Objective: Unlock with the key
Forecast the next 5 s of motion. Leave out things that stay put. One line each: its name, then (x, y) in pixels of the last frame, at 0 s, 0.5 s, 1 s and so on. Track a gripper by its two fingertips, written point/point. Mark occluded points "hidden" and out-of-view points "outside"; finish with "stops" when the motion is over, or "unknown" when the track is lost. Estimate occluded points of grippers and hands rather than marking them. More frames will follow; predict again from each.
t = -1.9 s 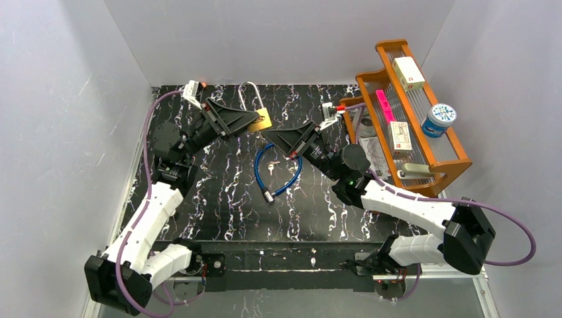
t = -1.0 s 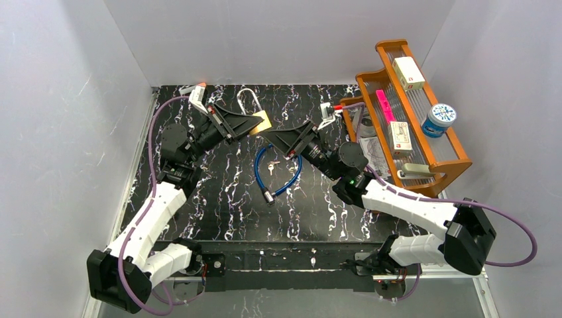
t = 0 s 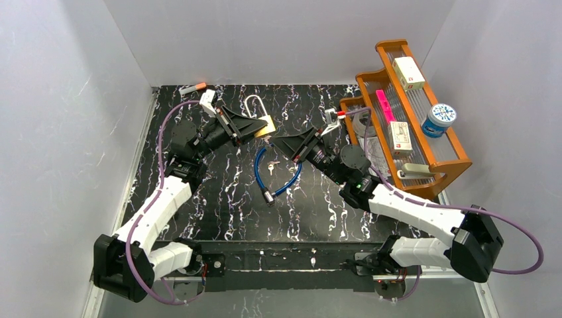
brass padlock: (260, 119) (256, 117) (251, 112) (252, 102) (253, 89) (257, 104) (263, 127) (266, 136) (268, 139) (268, 139) (271, 135)
padlock keys: (269, 141) (265, 136) (261, 132) (262, 123) (265, 112) (267, 126) (270, 150) (271, 158) (271, 161) (269, 159) (270, 155)
robot's left gripper: (265, 123)/(265, 122) (263, 122)/(263, 121) (254, 118)/(254, 117) (257, 106)/(257, 106) (258, 91)/(257, 91) (261, 98)/(260, 99) (269, 134)/(268, 134) (270, 143)/(270, 143) stops
robot's right gripper: (270, 138)/(272, 138) (266, 134)/(266, 134) (259, 129)/(259, 129) (264, 118)/(264, 118) (266, 104)/(265, 105) (295, 122)/(288, 130) (269, 111)/(281, 107) (267, 121)/(267, 121) (272, 125)/(272, 125) (271, 128)/(271, 128) (276, 124)/(276, 124)

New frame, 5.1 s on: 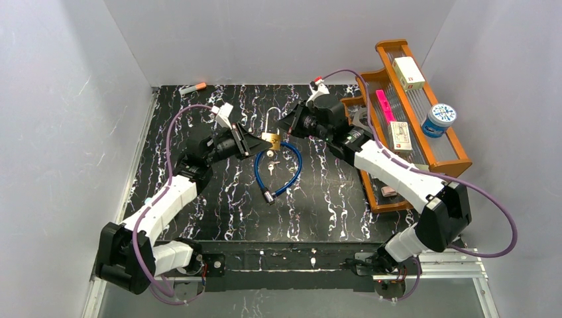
brass padlock: (272, 134) (266, 152) (254, 153) (244, 149) (236, 145) (232, 146) stops
padlock keys: (270, 154) (258, 167) (246, 164) (236, 158) (228, 155) (226, 160) (227, 164) (227, 164) (227, 164) (227, 164) hidden
robot's left gripper: (270, 144)/(271, 143) (260, 154)/(262, 153) (251, 152)/(253, 151) (239, 146)/(240, 144) (227, 147)/(228, 145) (222, 151)/(225, 146) (209, 163)/(221, 149) (208, 172)/(222, 160) (211, 179)/(224, 168) (217, 176)/(230, 165) (233, 175)/(243, 165)
robot's right gripper: (276, 124)/(276, 124) (267, 118)/(278, 122) (270, 120)/(282, 124) (274, 121)/(286, 125) (278, 126)/(289, 130) (279, 135)/(290, 140) (282, 150)/(295, 152) (272, 169)/(284, 168) (267, 167)/(275, 165) (270, 164)/(271, 164) (272, 150)/(273, 150)

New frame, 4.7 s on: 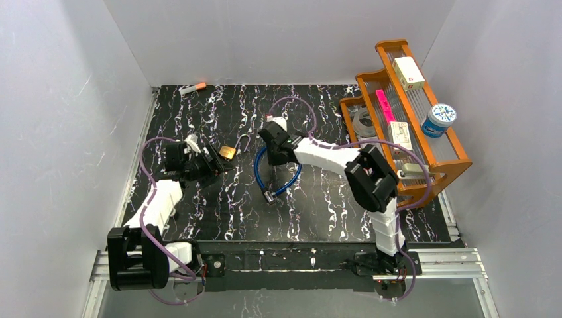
small silver keys: (273, 167) (273, 152) (263, 143) (260, 142) (261, 144) (267, 149) hidden hidden hidden hidden hidden
robot's left gripper: (223, 177)/(234, 166) (248, 176)/(256, 165) (265, 162)/(266, 153) (267, 151)/(267, 149) (267, 148)/(267, 148) (271, 155)/(271, 155) (261, 179)/(261, 179) (267, 192)/(267, 192) (268, 194)/(268, 194) (268, 195)/(269, 195) (261, 166)/(275, 177)
robot's right gripper: (273, 161)/(274, 161) (274, 148)/(275, 148) (263, 141)/(264, 142) (262, 143)/(263, 143) (262, 140)/(264, 144) (275, 132)/(284, 136) (266, 159)/(276, 155) (265, 177)/(268, 172) (267, 189)/(267, 186) (268, 188)/(268, 188) (273, 175)/(273, 175)

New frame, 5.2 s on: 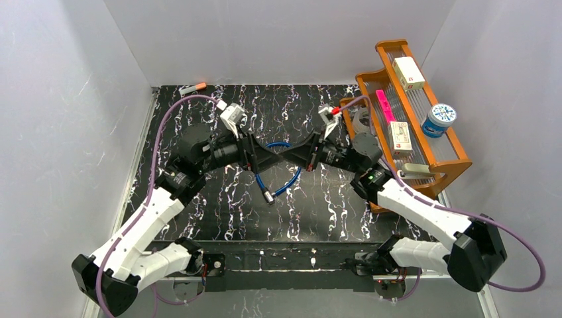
small silver keys: hidden (283, 144) (284, 142) (285, 143) (285, 143) (286, 143) (293, 147) (310, 158) (321, 166) (319, 168) (310, 167)
robot's left gripper: (271, 151)/(281, 156) (276, 132)/(278, 134) (278, 134)/(279, 135) (280, 134)/(280, 134) (281, 136)/(281, 136) (281, 137)/(281, 137) (271, 135)/(280, 132) (259, 180)/(274, 174) (259, 192)/(274, 187) (265, 188)/(269, 187) (263, 180)/(266, 179)
robot's right gripper: (278, 154)/(278, 154) (285, 142)/(285, 142) (287, 139)/(287, 139) (287, 140)/(287, 140) (286, 142)/(286, 139) (286, 141)/(286, 141) (297, 139)/(297, 139) (319, 151)/(319, 151) (324, 160)/(324, 160) (322, 162)/(322, 162) (314, 161)/(314, 161)

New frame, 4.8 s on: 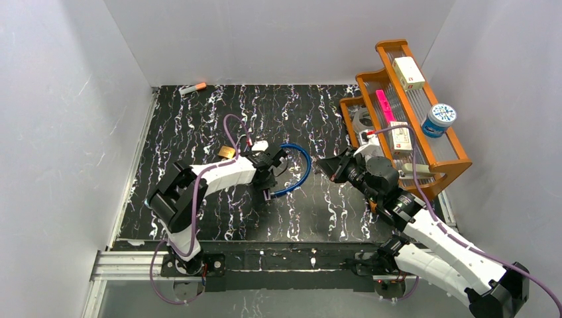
small silver keys: (315, 168) (298, 166) hidden hidden hidden hidden hidden hidden hidden hidden hidden
blue cable lock: (284, 171) (281, 155) (286, 145) (288, 140) (281, 143) (273, 147) (263, 150) (258, 158) (257, 162) stops
robot's left gripper: (265, 185)/(268, 185) (260, 161)/(262, 160) (264, 154)/(267, 152) (266, 150)/(268, 148) (261, 152)/(263, 150) (252, 154)/(254, 152) (240, 159)/(243, 157) (239, 167)/(241, 165) (239, 169)/(241, 167) stops
robot's right gripper: (318, 161)/(318, 161) (299, 162)/(299, 162) (276, 172)/(276, 172) (271, 168)/(271, 168) (274, 172)/(274, 172) (268, 172)/(268, 172) (267, 169)/(267, 169) (256, 174)/(256, 174) (253, 178)/(253, 178) stops

